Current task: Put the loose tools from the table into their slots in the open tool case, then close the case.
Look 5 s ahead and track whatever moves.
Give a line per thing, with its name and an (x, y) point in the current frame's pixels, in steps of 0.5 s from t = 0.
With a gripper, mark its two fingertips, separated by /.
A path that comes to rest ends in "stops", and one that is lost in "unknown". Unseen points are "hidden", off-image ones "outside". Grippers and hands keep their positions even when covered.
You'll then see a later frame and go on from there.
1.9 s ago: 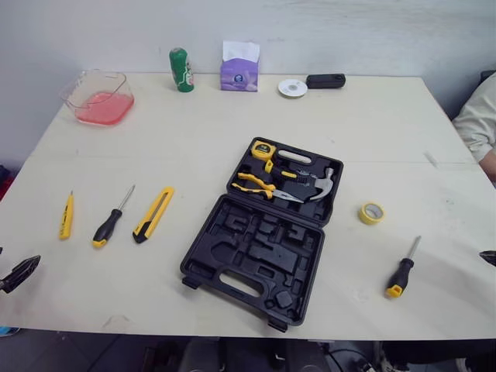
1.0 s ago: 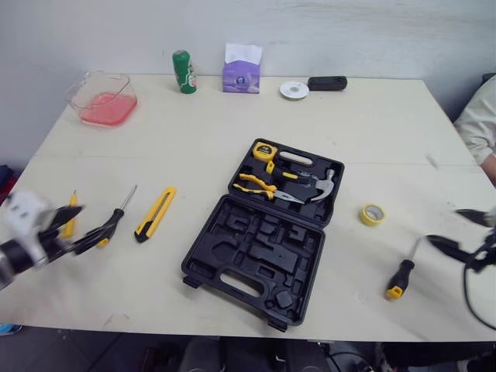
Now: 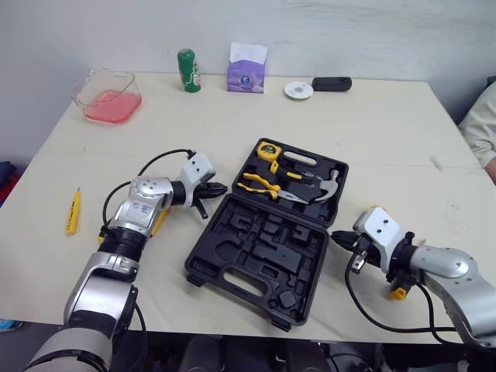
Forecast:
black plastic tool case: (268, 232) (268, 236) (275, 241) (275, 244) (276, 244) (273, 244) (271, 244) (270, 244) (272, 244) (274, 244) (281, 245)
black and yellow screwdriver: (119, 215) (116, 216) (115, 216) (114, 217) (115, 217) (110, 219) (107, 221) (107, 222) (116, 214) (130, 200) (248, 212)
black and yellow screwdriver: (408, 271) (406, 269) (405, 269) (404, 269) (405, 271) (401, 268) (399, 266) (398, 266) (400, 267) (404, 270) (408, 272)
yellow voltage tester pen: (74, 212) (71, 214) (71, 214) (69, 215) (71, 214) (65, 218) (62, 220) (61, 220) (63, 218) (67, 215) (74, 211)
yellow utility knife: (160, 212) (157, 213) (157, 213) (155, 214) (156, 214) (152, 216) (149, 217) (149, 217) (150, 216) (153, 215) (159, 212)
left gripper: (228, 190)/(227, 187) (227, 201)/(226, 198) (225, 218)/(224, 214) (189, 233)/(189, 229) (70, 260)/(42, 255) (28, 266)/(20, 264) (82, 240)/(54, 230) (115, 235)/(85, 225) (130, 226)/(109, 217) (139, 210)/(132, 202) (242, 222)/(240, 210)
right gripper: (330, 236)/(332, 232) (328, 231)/(329, 228) (325, 225)/(327, 222) (353, 229)/(355, 225) (438, 243)/(462, 223) (469, 248)/(477, 241) (398, 228)/(417, 205) (317, 235)/(330, 192) (286, 241)/(291, 190) (287, 239)/(288, 189) (291, 271)/(299, 226)

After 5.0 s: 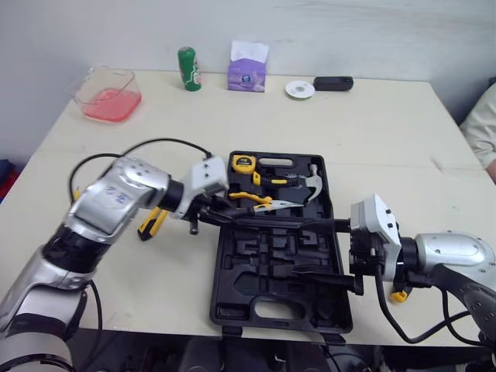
black and yellow screwdriver: (248, 212) (263, 229) (267, 230) stops
yellow voltage tester pen: (74, 211) (74, 210) (74, 210) (75, 209) (77, 209) (77, 209) (79, 210) (85, 212) (87, 212) (81, 211) (80, 211)
left gripper: (242, 222)/(240, 210) (248, 234)/(250, 222) (252, 236)/(254, 225) (266, 233)/(263, 215) (270, 226)/(267, 215) (269, 228)/(268, 223) (269, 234)/(268, 231) (269, 237)/(269, 233) (270, 239)/(270, 235) (186, 229)/(171, 213) (137, 233)/(115, 217)
right gripper: (291, 271)/(299, 226) (308, 278)/(322, 241) (313, 278)/(326, 243) (313, 278)/(327, 241) (314, 276)/(328, 241) (315, 276)/(330, 241) (317, 277)/(333, 241) (318, 277)/(335, 242) (318, 277)/(335, 242) (377, 258)/(396, 228) (411, 256)/(435, 230)

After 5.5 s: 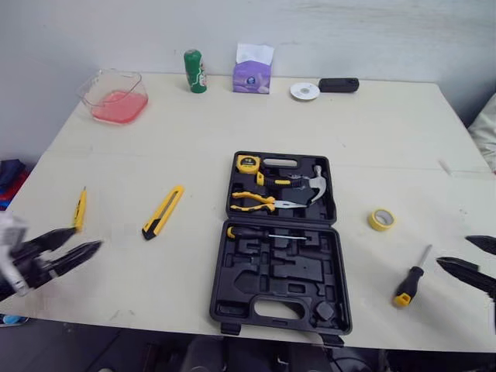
black plastic tool case: (281, 246) (276, 245) (275, 244) (274, 243) (271, 243) (274, 243) (277, 243) stops
black and yellow screwdriver: (267, 234) (261, 234) (260, 233) (259, 233) (256, 233) (258, 233) (261, 232) stops
black and yellow screwdriver: (413, 277) (406, 271) (404, 269) (393, 247) (374, 209) (331, 227) (288, 246) stops
yellow voltage tester pen: (80, 211) (72, 215) (70, 216) (69, 217) (65, 219) (67, 217) (69, 215) (73, 214) (77, 213) (81, 212) (74, 215)
yellow utility knife: (164, 212) (156, 215) (155, 215) (154, 216) (151, 217) (153, 215) (155, 214) hidden hidden hidden (157, 215)
left gripper: (102, 242)/(77, 229) (220, 238)/(216, 200) (278, 243)/(288, 195) (275, 249)/(284, 202) (257, 251)/(260, 208) (244, 258)/(245, 215) (230, 264)/(230, 222) (232, 263)/(231, 221) (233, 262)/(232, 220) (235, 261)/(233, 219) (157, 243)/(137, 222)
right gripper: (436, 260)/(465, 237) (403, 271)/(441, 266) (390, 276)/(419, 278) (381, 257)/(398, 254) (367, 223)/(377, 215) (330, 237)/(338, 227) (293, 251)/(298, 239) (291, 252)/(295, 241) (289, 252)/(292, 243) (288, 253)/(289, 244) (345, 235)/(354, 214)

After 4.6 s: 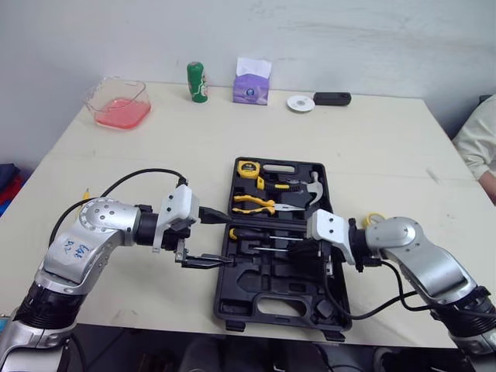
yellow voltage tester pen: (81, 212) (72, 216) (71, 217) (66, 219) (71, 216) (107, 198) (150, 206) (199, 229) (248, 253) (262, 250) (266, 254)
left gripper: (235, 261)/(233, 219) (137, 238)/(113, 223) (22, 272)/(17, 272) (70, 231)/(36, 235) (86, 215)/(63, 218) (111, 207)/(98, 202) (147, 216)/(141, 208) (191, 237)/(188, 227) (235, 258)/(235, 246) (246, 255)/(247, 243) (251, 258)/(252, 246)
right gripper: (288, 253)/(289, 244) (360, 231)/(370, 206) (438, 224)/(466, 204) (346, 214)/(359, 177) (278, 222)/(277, 167) (275, 226)/(273, 171) (281, 243)/(280, 189) (294, 269)/(293, 217) (306, 294)/(307, 245) (310, 299)/(310, 251) (312, 302)/(310, 253)

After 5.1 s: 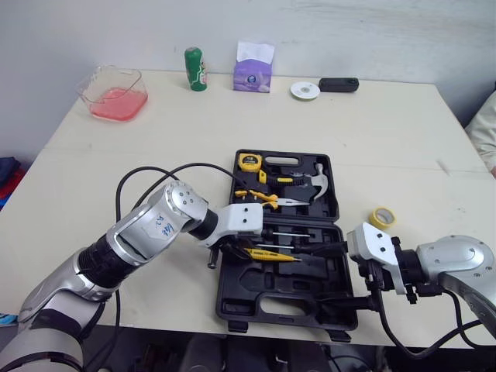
black and yellow screwdriver: (271, 232) (269, 232) (269, 232) stops
yellow voltage tester pen: (267, 255) (266, 256) (263, 257) (263, 257) (262, 257) (260, 257) stops
yellow utility knife: hidden hidden hidden (164, 210) (163, 211) (161, 213) (161, 213) (158, 215) (154, 215) (165, 209) (202, 211)
left gripper: (252, 259)/(253, 247) (249, 260)/(254, 245) (252, 263)/(256, 237) (263, 253)/(263, 248) (259, 254)/(259, 247) (216, 251)/(209, 234) (106, 233)/(79, 224) (124, 230)/(96, 218) (158, 226)/(137, 214) (167, 220)/(155, 211) (201, 226)/(192, 208)
right gripper: (313, 302)/(310, 253) (313, 300)/(312, 251) (312, 297)/(312, 249) (310, 288)/(312, 241) (314, 283)/(318, 238) (349, 262)/(365, 226) (435, 251)/(469, 231) (413, 225)/(443, 200) (330, 218)/(342, 175) (289, 250)/(286, 201) (297, 260)/(296, 212)

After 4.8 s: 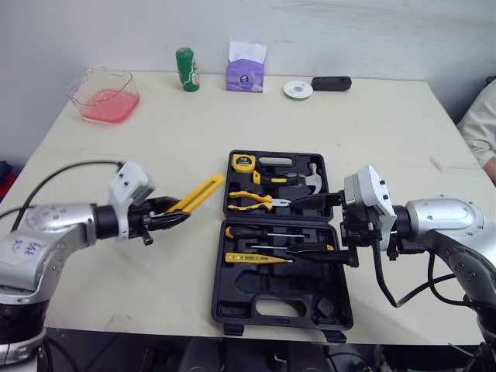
yellow utility knife: (191, 200) (220, 227) (249, 255) (278, 282) (280, 283) (279, 282) (278, 282) (277, 282) stops
left gripper: (191, 215)/(180, 201) (218, 243)/(210, 220) (244, 271)/(241, 239) (271, 299)/(271, 259) (280, 285)/(280, 272) (274, 287)/(275, 282) (245, 272)/(244, 251) (238, 252)/(236, 218) (251, 231)/(249, 190) (266, 217)/(269, 172) (276, 220)/(283, 175)
right gripper: (290, 253)/(288, 205) (307, 272)/(308, 224) (325, 290)/(329, 244) (343, 309)/(349, 263) (339, 308)/(345, 262) (328, 311)/(337, 265) (352, 286)/(366, 247) (371, 263)/(383, 228) (380, 247)/(386, 212) (382, 232)/(382, 205) (370, 228)/(369, 209)

